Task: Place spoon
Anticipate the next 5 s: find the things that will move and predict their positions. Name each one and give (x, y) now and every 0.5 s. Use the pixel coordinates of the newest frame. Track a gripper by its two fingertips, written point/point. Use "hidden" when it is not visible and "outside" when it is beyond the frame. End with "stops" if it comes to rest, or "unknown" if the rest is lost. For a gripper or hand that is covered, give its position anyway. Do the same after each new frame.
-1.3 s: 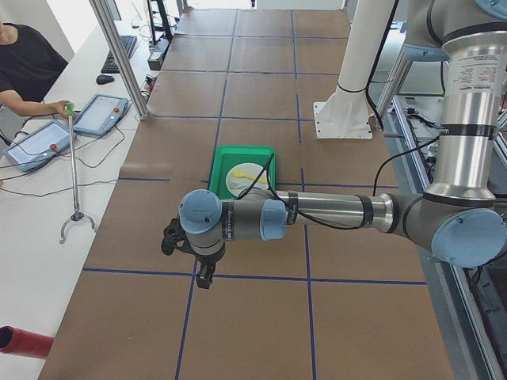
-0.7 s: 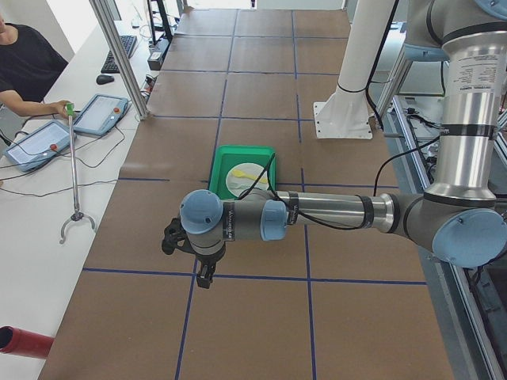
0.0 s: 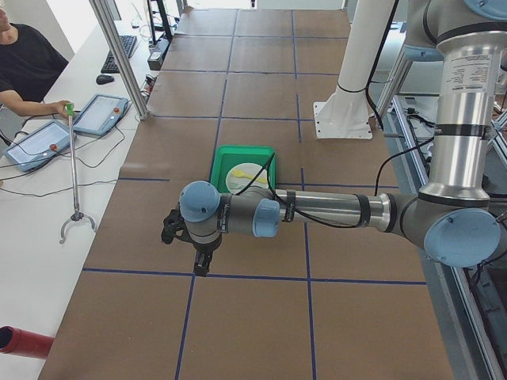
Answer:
yellow plastic spoon: (249, 176) (249, 176) (249, 176) (249, 176) (249, 176) (249, 176) (249, 176) (250, 177) (250, 177) (252, 172) (253, 165)
robot's left gripper: (206, 271)/(215, 243) (206, 219)/(213, 196) (220, 183)/(225, 165) (235, 179)/(239, 166) (242, 179)/(246, 169) (243, 180)/(247, 170) (245, 181)/(249, 172) (247, 181)/(250, 173) (250, 181)/(251, 177) (251, 179)/(252, 176) (252, 163)/(252, 161)

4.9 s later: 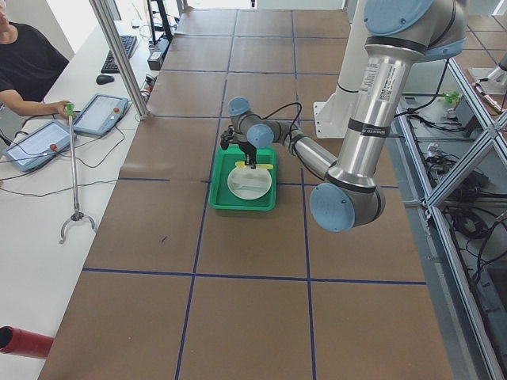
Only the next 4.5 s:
yellow plastic spoon: (253, 165) (248, 162) (245, 159) stops
robot's left gripper: (253, 165)/(253, 162) (247, 160)/(247, 158) (246, 162)/(246, 159) (239, 160)/(239, 151) (207, 157)/(207, 146) (199, 215)/(202, 203) (204, 276)/(209, 260) (213, 293)/(220, 266) (219, 299)/(226, 268) (220, 294)/(226, 264)

